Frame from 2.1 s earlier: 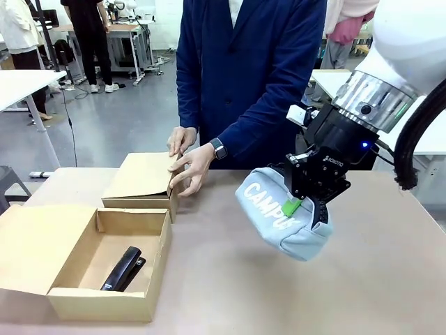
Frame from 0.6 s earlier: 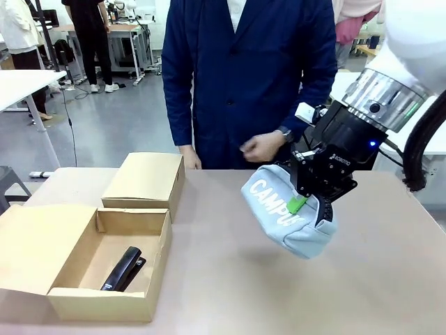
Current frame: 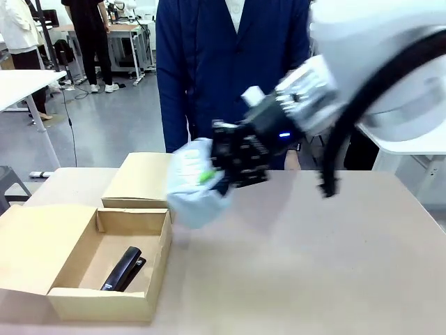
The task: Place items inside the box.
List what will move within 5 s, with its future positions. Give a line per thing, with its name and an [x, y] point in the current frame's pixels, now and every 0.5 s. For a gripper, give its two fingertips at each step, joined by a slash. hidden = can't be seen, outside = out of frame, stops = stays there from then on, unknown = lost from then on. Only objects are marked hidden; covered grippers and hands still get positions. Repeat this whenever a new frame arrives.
light blue pencil pouch: [199, 184] [111, 225] [118, 215] [105, 232] [95, 236] [100, 248] [100, 256] [101, 257] [103, 256] stops
robot's right gripper: [208, 185]/[205, 183] [121, 223]/[117, 221] [127, 215]/[123, 213] [122, 224]/[118, 223] [104, 229]/[101, 228] [109, 245]/[105, 245] [106, 260]/[103, 260] [107, 262]/[102, 261] [114, 261]/[94, 259] [125, 250]/[86, 243] [144, 222]/[105, 202]

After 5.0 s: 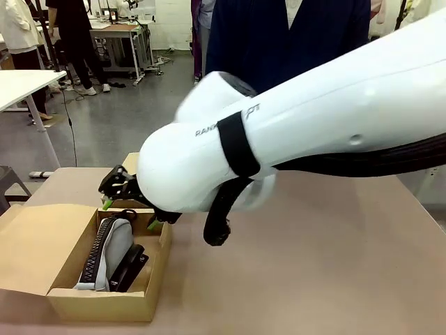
robot's right gripper: [144, 222]/[105, 202] [98, 144]/[74, 94] [98, 150]/[70, 101] [106, 163]/[74, 121] [170, 180]/[136, 163] [219, 121]/[216, 78] [287, 135]/[313, 81] [287, 135]/[313, 81] [287, 135]/[313, 81] [310, 154]/[345, 99] [300, 159]/[324, 112]

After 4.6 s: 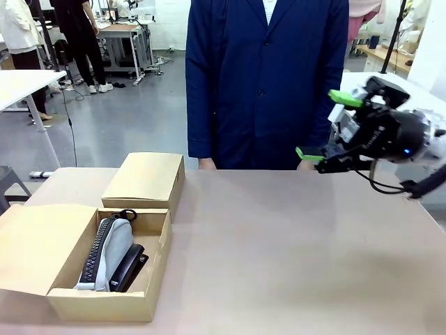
robot's right gripper: [304, 148]/[337, 94] [314, 176]/[333, 134] [400, 206]/[408, 172] [392, 206]/[400, 173] stops

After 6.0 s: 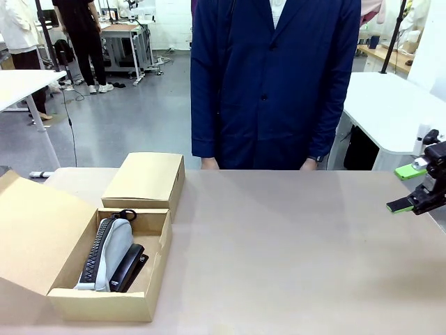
cardboard box with hinged lid: [85, 250] [86, 240] [89, 241] [92, 241] [104, 250] [111, 257] [112, 262] [112, 265] [111, 260] stops
robot's left gripper: outside outside/[31, 219] [19, 250]/[56, 215] [22, 236]/[55, 205] [54, 203]/[76, 177] [109, 231]/[132, 203] [147, 259]/[163, 230] [158, 259]/[172, 230] [111, 222]/[130, 196] outside/[26, 197] [6, 188]/[31, 203]

